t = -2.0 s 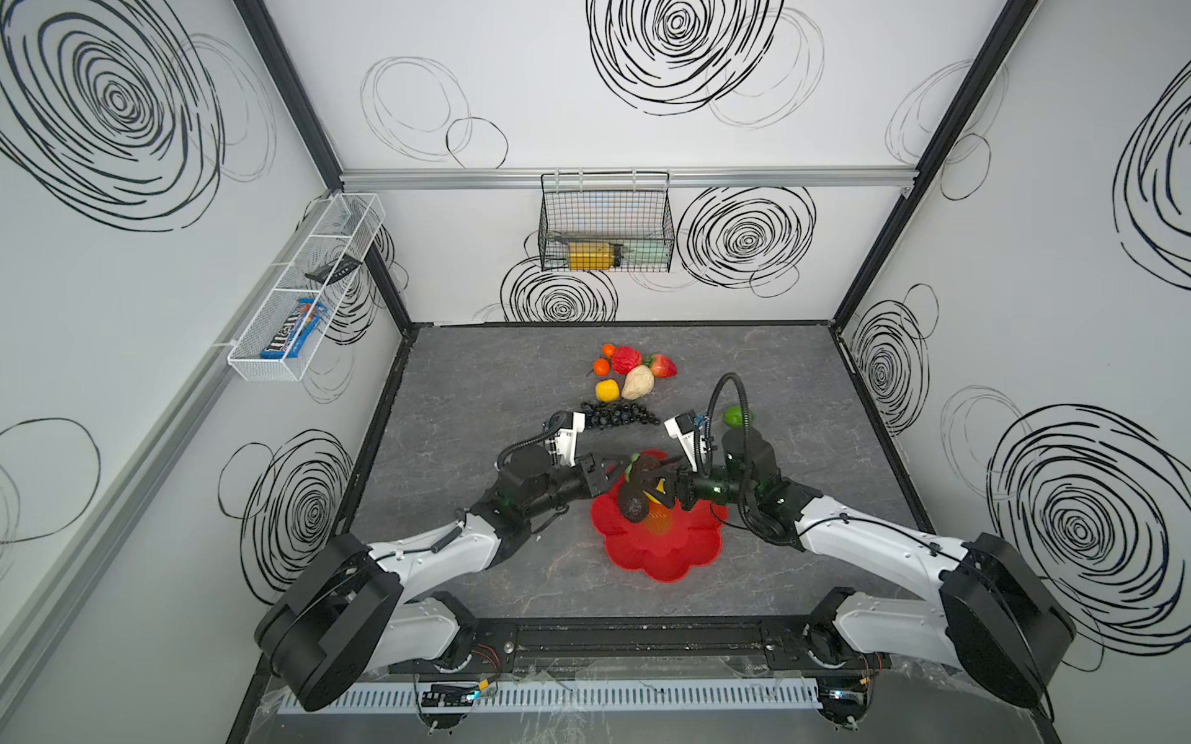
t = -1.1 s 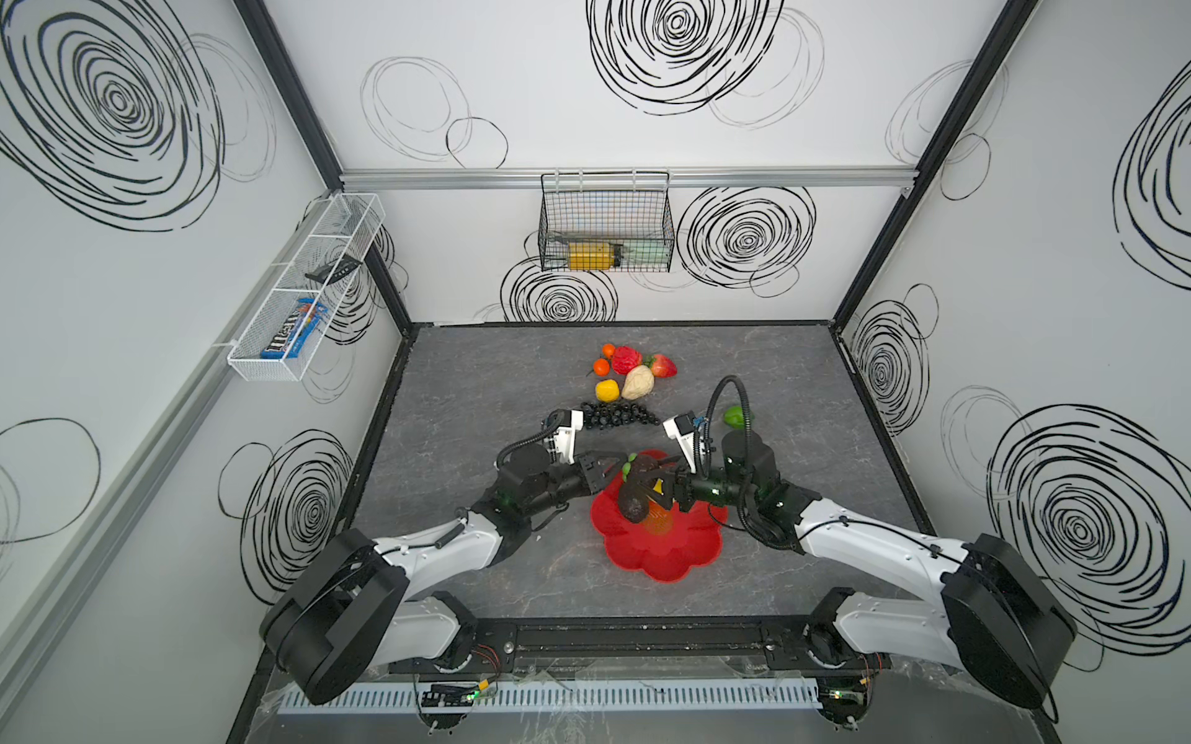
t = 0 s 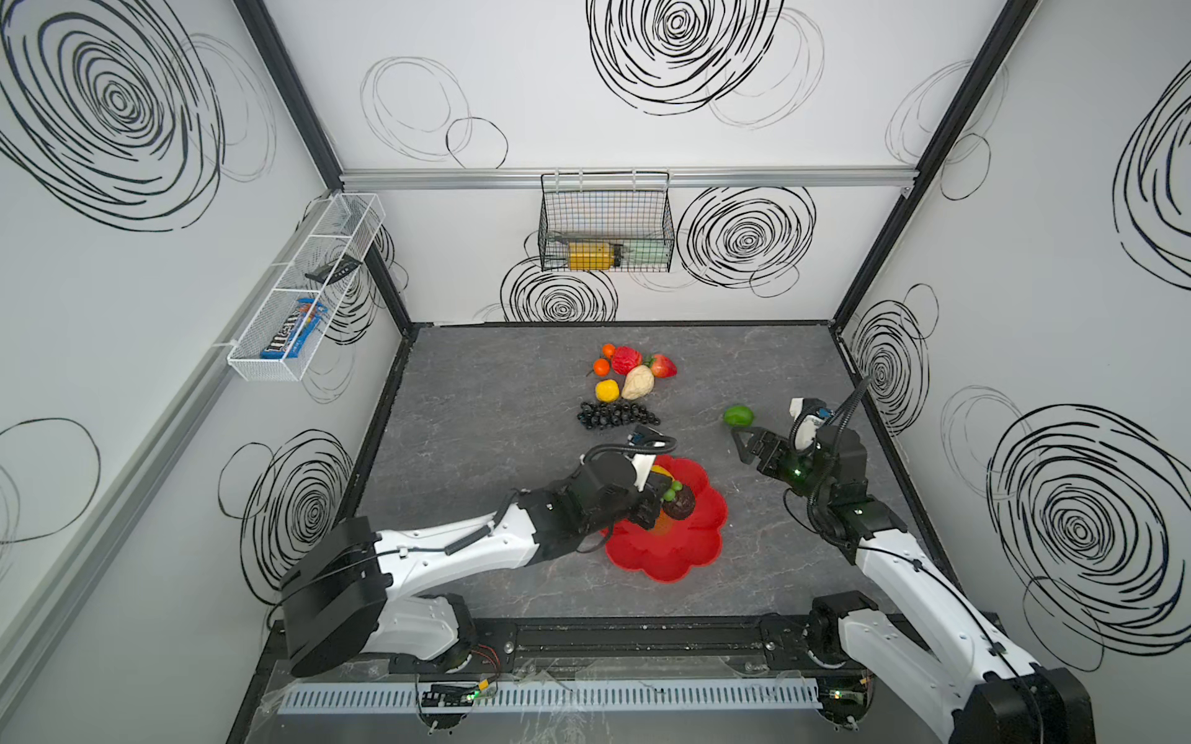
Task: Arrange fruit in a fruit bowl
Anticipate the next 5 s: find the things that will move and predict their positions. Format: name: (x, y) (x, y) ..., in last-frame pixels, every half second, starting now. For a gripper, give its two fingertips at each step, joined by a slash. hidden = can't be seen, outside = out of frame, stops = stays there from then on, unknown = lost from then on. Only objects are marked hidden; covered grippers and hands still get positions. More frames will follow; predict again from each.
left gripper: (677, 485)/(664, 515) (698, 501)/(684, 529) (703, 503)/(687, 532) (707, 503)/(690, 535) (691, 495)/(676, 527) (621, 473)/(615, 510) (574, 467)/(563, 510) stops
right gripper: (731, 430)/(742, 461) (740, 435)/(750, 467) (738, 440)/(747, 470) (737, 441)/(746, 472) (737, 437)/(746, 468) (735, 421)/(742, 447) (740, 415)/(741, 440) (743, 416)/(736, 442) (736, 406)/(729, 432) (734, 389)/(728, 415) (735, 378)/(728, 402)

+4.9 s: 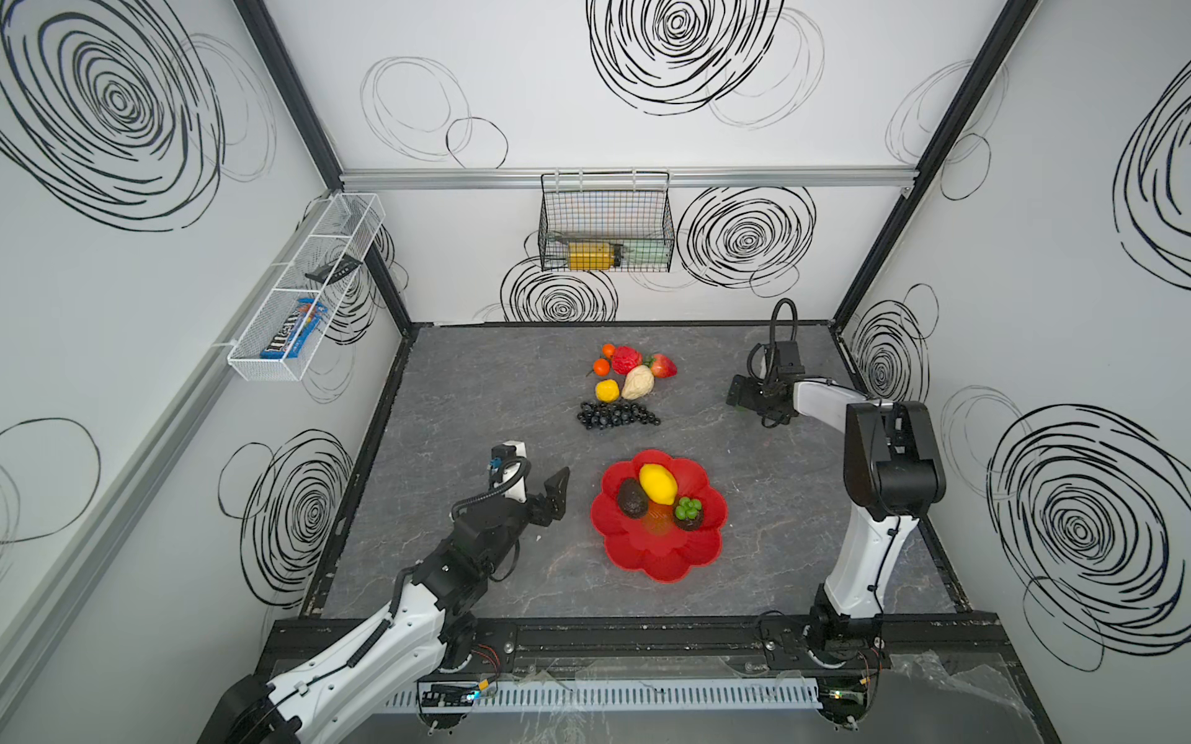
green lime: hidden hidden hidden (724, 394) (662, 432) (636, 462) (625, 470) (625, 469) (624, 467) (622, 477) (628, 503)
left gripper: (568, 467)/(558, 510) (569, 467)/(560, 510) (571, 467)/(562, 510) (584, 478)/(571, 517) (607, 462)/(596, 496) (623, 456)/(615, 485) (628, 460)/(620, 485) (630, 461)/(624, 484) (631, 460)/(625, 482) (630, 469)/(624, 493) (637, 492)/(630, 521)
right gripper: (735, 378)/(728, 402) (735, 378)/(728, 404) (737, 379)/(729, 405) (720, 381)/(715, 405) (656, 431)/(662, 451) (632, 469)/(642, 485) (621, 480)/(629, 498) (620, 480)/(627, 498) (621, 486)/(634, 512) (652, 477)/(664, 509) (672, 465)/(683, 502)

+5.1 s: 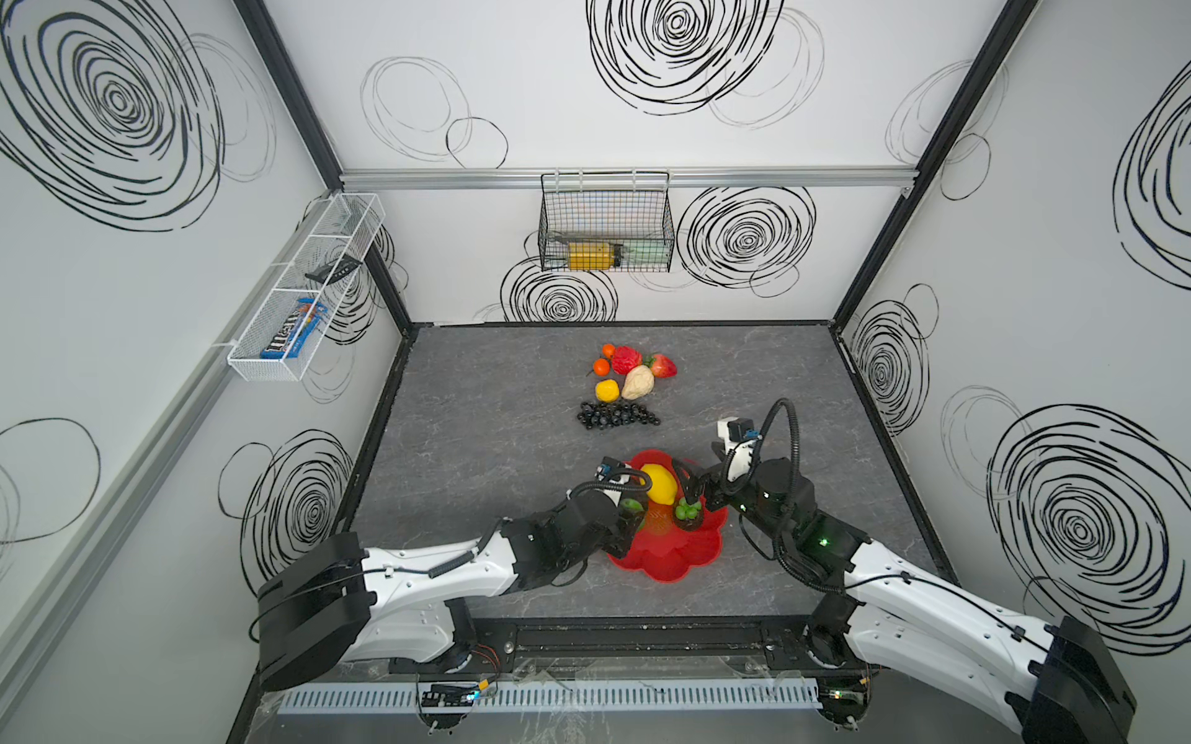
left gripper: (638, 497)/(631, 526) (627, 497)/(619, 526) (622, 498)/(615, 528) (622, 497)/(614, 530) (623, 495)/(614, 532) (584, 472)/(576, 513) (562, 465)/(554, 508) stops
right gripper: (676, 463)/(687, 500) (676, 466)/(687, 504) (676, 467)/(687, 504) (676, 466)/(687, 503) (676, 463)/(687, 501) (680, 422)/(690, 453) (669, 384)/(673, 408) (645, 372)/(649, 394) (632, 371)/(636, 392) (634, 375)/(640, 395) (640, 381)/(648, 400)

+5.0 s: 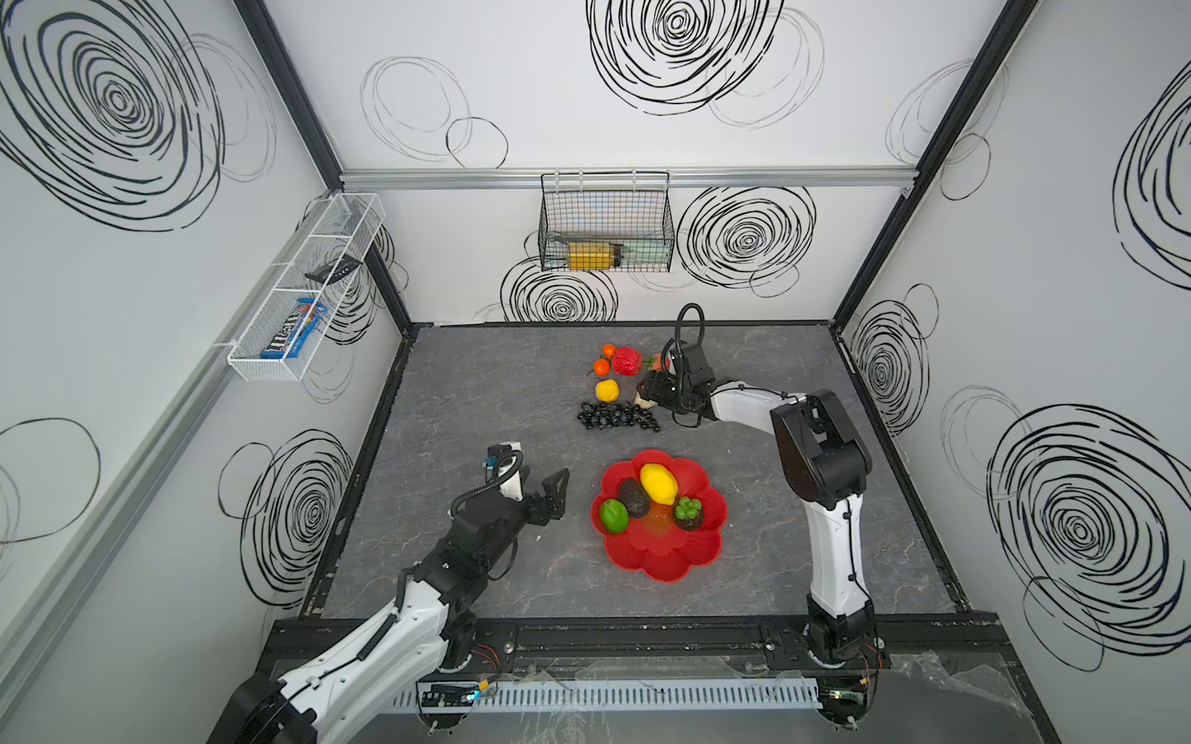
beige pear: (649, 391) (672, 381) (670, 409) (668, 437) (666, 445) (657, 452) (655, 454) (655, 454) (649, 467) (663, 506) (670, 528)
left gripper: (568, 469)/(560, 510) (569, 469)/(560, 510) (602, 479)/(594, 514) (635, 489)/(627, 519) (655, 480)/(640, 510) (668, 471)/(648, 502) (666, 469)/(648, 497) (664, 467)/(648, 491) (657, 478)/(640, 484) (668, 521)/(655, 502) (676, 541)/(670, 517)
right gripper: (640, 381)/(648, 400) (664, 374)/(666, 396) (662, 402)/(672, 424) (661, 430)/(677, 452) (659, 437)/(677, 459) (651, 445)/(672, 465) (649, 445)/(670, 467) (648, 445)/(670, 469) (661, 441)/(685, 469) (718, 426)/(735, 459) (718, 443)/(735, 472)

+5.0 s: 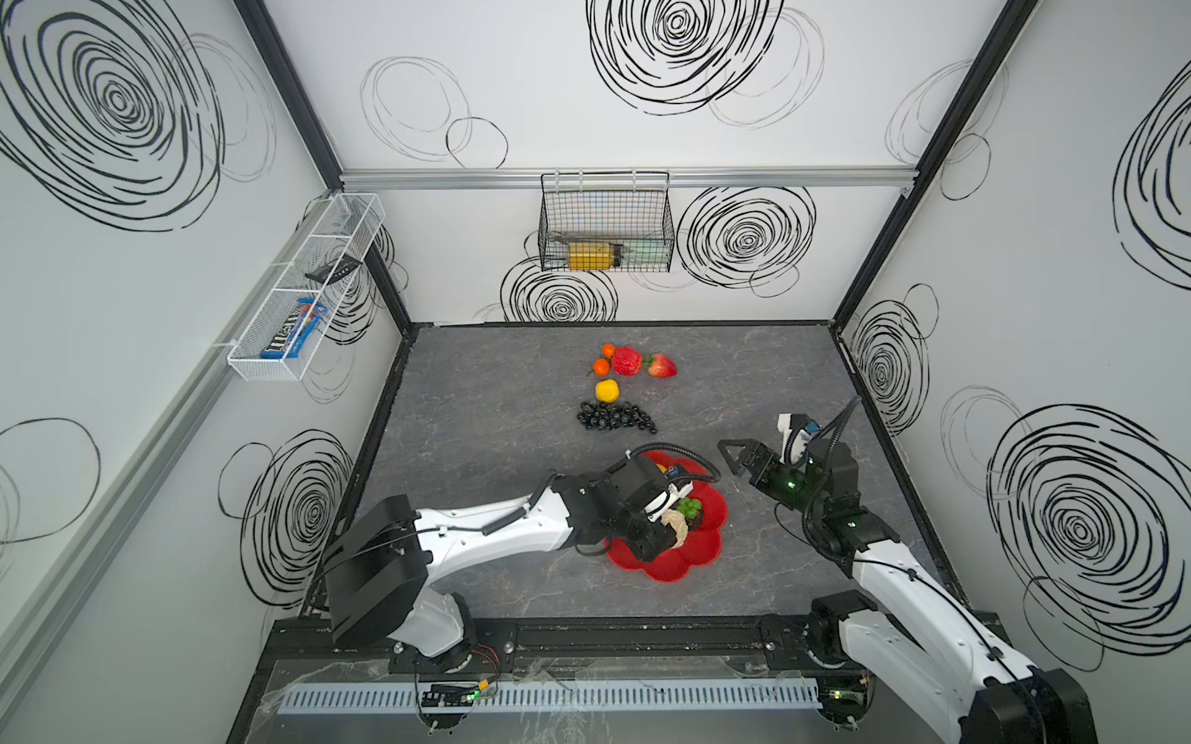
left gripper: (676, 541)/(670, 517) (669, 549)/(666, 525) (664, 548)/(674, 528) (660, 547)/(676, 526) (659, 547)/(677, 525) (657, 545)/(677, 522) (653, 549)/(677, 523) (653, 578)/(677, 552) (653, 577)/(677, 551) (655, 571)/(677, 545) (655, 561)/(675, 534)

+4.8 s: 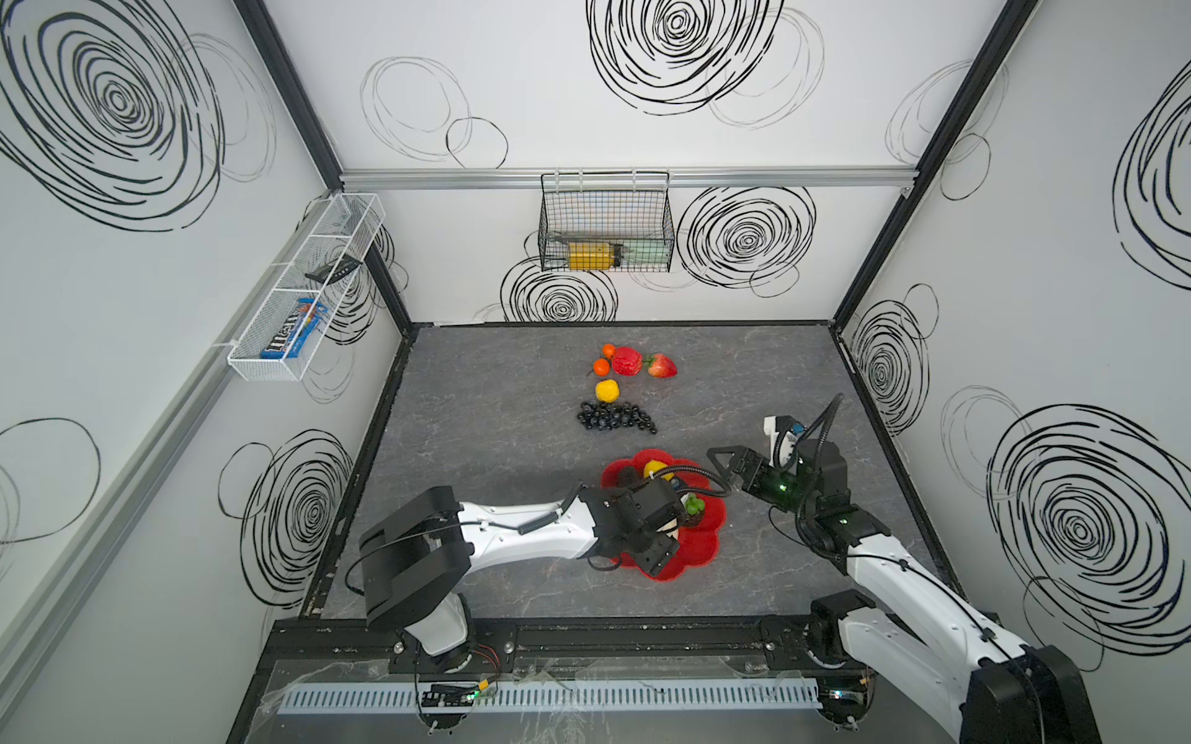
left gripper: (657, 567)/(677, 541) (653, 551)/(672, 523) (646, 536)/(663, 506) (644, 529)/(661, 498) (648, 530)/(665, 498) (640, 519)/(653, 498) (581, 476)/(577, 508) (559, 470)/(552, 514) stops
right gripper: (707, 448)/(726, 480) (702, 461)/(720, 493) (689, 485)/(709, 517) (687, 485)/(708, 517) (687, 485)/(707, 517) (686, 471)/(706, 501) (683, 405)/(698, 429) (667, 381)/(678, 398) (661, 373)/(674, 391) (657, 365)/(669, 383) (655, 361)/(666, 379)

